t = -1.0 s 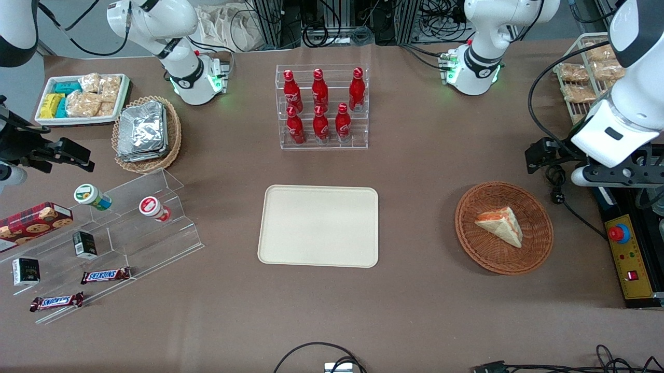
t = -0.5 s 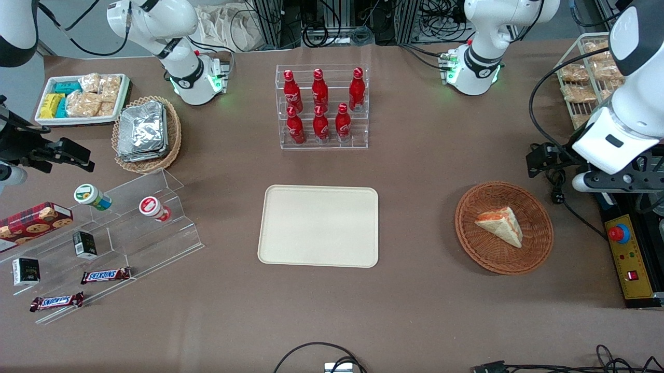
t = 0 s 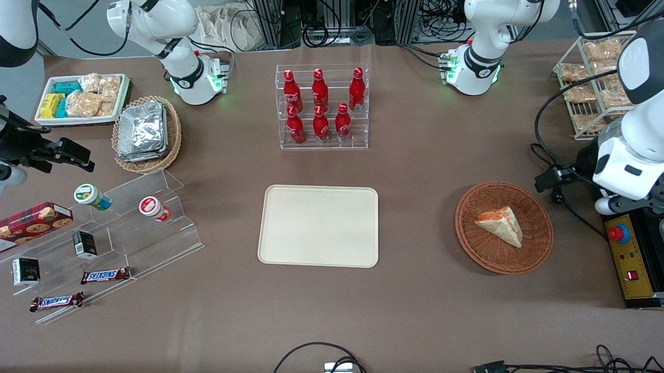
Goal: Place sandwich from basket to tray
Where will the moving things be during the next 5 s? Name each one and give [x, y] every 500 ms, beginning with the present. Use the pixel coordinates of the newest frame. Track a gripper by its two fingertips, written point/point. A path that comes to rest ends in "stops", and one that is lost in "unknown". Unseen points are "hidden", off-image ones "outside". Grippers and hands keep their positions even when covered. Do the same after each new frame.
triangular sandwich: [502, 225] [502, 225] [502, 225] [502, 225] [502, 225] [502, 225] [502, 225] [504, 224] [514, 220] [523, 216] [508, 209]
gripper: [539, 188]/[577, 178] [532, 204]/[560, 181] [527, 214]/[546, 187] [521, 221]/[533, 192] [513, 221]/[520, 194] [505, 222]/[512, 196] [500, 224]/[508, 200] [499, 219]/[502, 210] [505, 216]/[508, 210] [525, 204]/[529, 201] [510, 191]/[516, 189]

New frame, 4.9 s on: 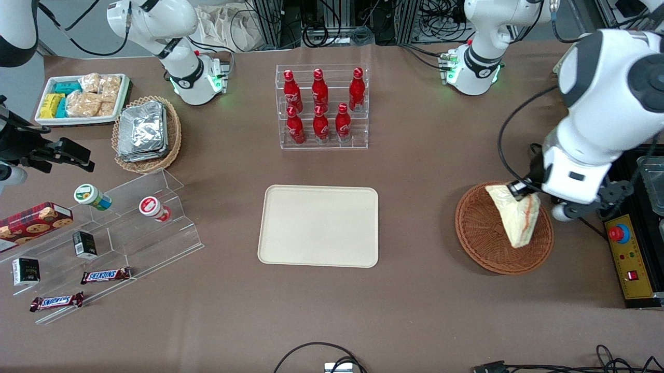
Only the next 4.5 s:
triangular sandwich: [517, 212] [451, 190] [376, 201] [360, 221] [359, 230] stops
gripper: [516, 196]/[522, 194] [454, 168]/[461, 167] [378, 175]/[384, 174] [358, 208]/[363, 208] [357, 218]/[363, 217] [345, 222]/[370, 214] [347, 214]/[379, 205] [458, 210]/[497, 203] [526, 191]/[568, 190] [534, 172]/[577, 172]

